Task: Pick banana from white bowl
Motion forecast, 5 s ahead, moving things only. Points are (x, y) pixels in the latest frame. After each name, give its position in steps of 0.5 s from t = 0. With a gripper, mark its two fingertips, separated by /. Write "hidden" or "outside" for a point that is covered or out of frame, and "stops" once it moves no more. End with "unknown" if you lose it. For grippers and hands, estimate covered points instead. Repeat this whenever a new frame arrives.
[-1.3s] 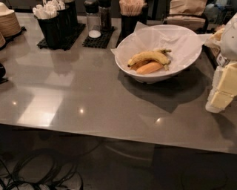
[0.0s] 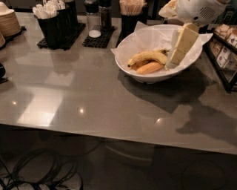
robot gripper: (169, 66)/(160, 13) (170, 64)/(161, 11) (164, 63)/(156, 14) (154, 62)/(147, 20) (150, 65)/(142, 29) (149, 68)/(142, 34) (146, 68)/(141, 39) (143, 67)/(141, 42) (144, 69)/(141, 44) (145, 69)/(142, 47) (144, 66)/(143, 49)

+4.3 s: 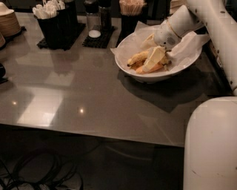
curved yellow banana: (149, 57) (148, 57) (147, 58) (148, 56) (150, 53) (148, 46) (144, 42) (138, 39) (144, 36) (154, 32) (158, 26)
robot gripper: (145, 70)/(141, 46) (144, 67)/(142, 48) (143, 64)/(143, 50) (144, 61)/(145, 50) (147, 58)/(147, 46) (144, 50)/(143, 38) (140, 45)/(138, 34) (134, 41)/(132, 31) (139, 39)/(136, 27) (147, 35)/(145, 23) (151, 29)/(148, 17)

